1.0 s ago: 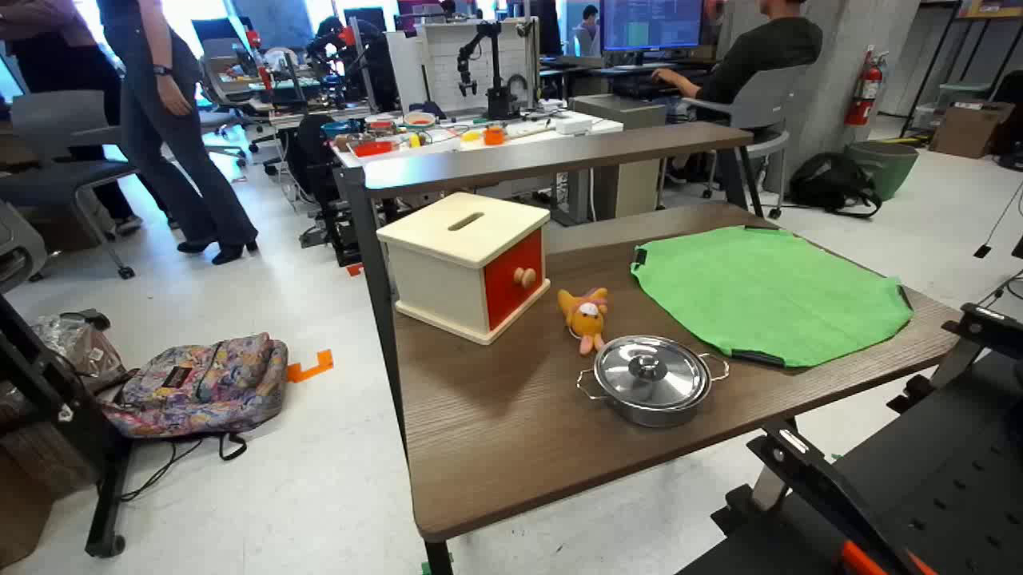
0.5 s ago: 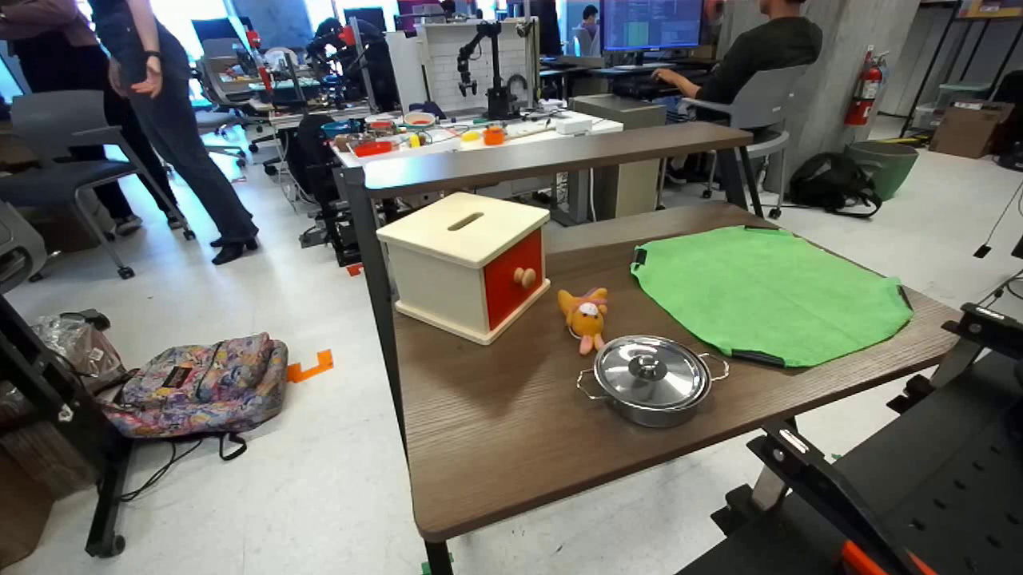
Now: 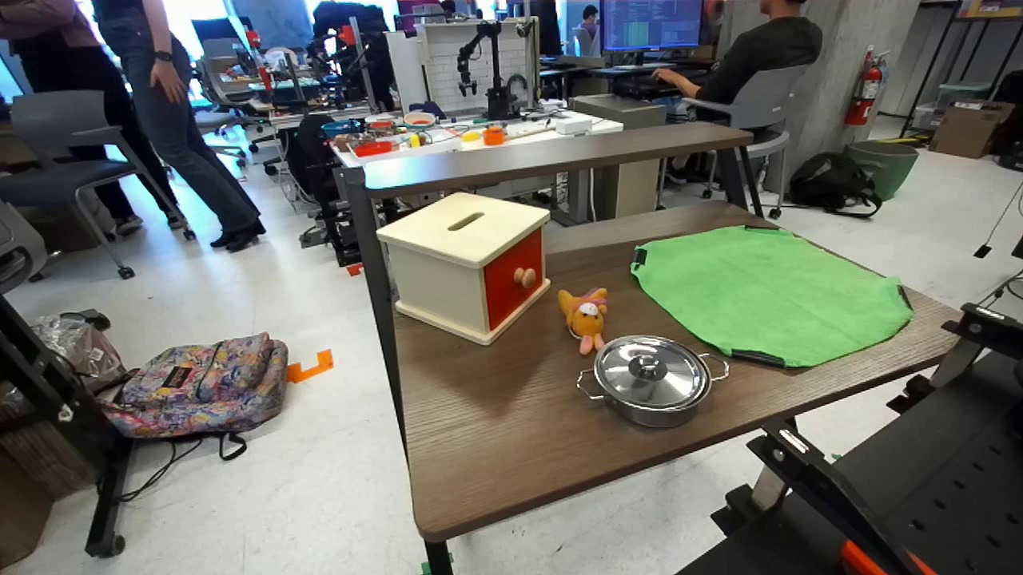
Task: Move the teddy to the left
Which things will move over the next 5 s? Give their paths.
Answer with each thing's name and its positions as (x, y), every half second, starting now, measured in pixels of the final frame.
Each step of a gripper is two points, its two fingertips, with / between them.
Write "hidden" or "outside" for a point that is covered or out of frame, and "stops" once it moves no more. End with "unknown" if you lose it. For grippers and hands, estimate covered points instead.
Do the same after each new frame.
orange plush teddy: (583, 318) (583, 318) (583, 318) (583, 318) (583, 318) (582, 318) (570, 316) (528, 312) (500, 330) (485, 367) (500, 428)
gripper: outside (799, 107)/(707, 98) (732, 203)/(655, 211) (697, 272)/(627, 288) (653, 300)/(586, 316) (611, 311)/(560, 324) (578, 315)/(561, 319) (533, 313)/(522, 316) (486, 318)/(472, 320) (486, 363)/(471, 366) (502, 423)/(488, 428)

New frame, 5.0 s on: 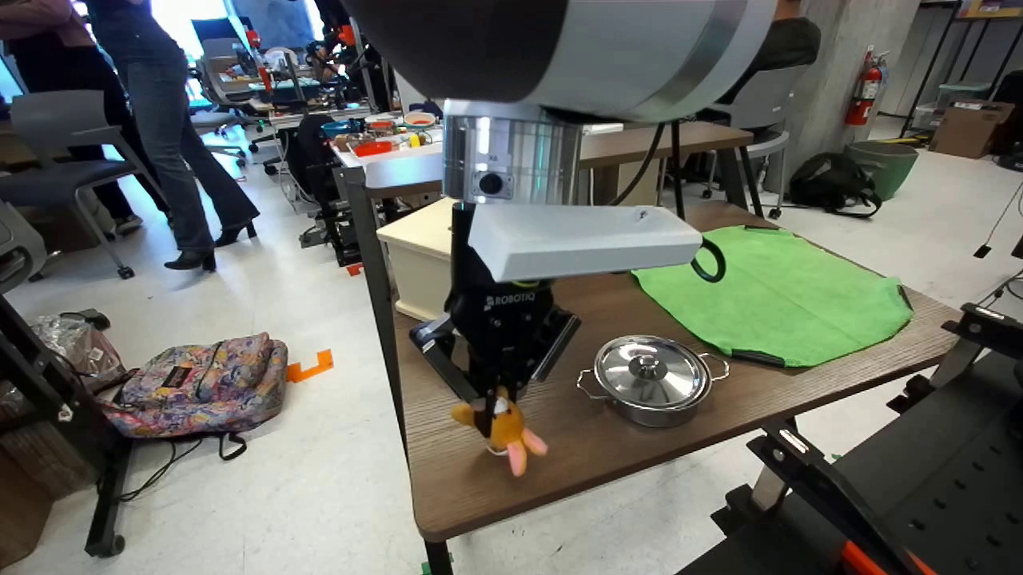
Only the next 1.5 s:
orange plush teddy: (500, 428) (529, 436) (524, 420) (523, 418)
gripper: (502, 423)/(488, 428) (530, 433)/(516, 439) (547, 391)/(491, 413) (537, 297)/(447, 320)

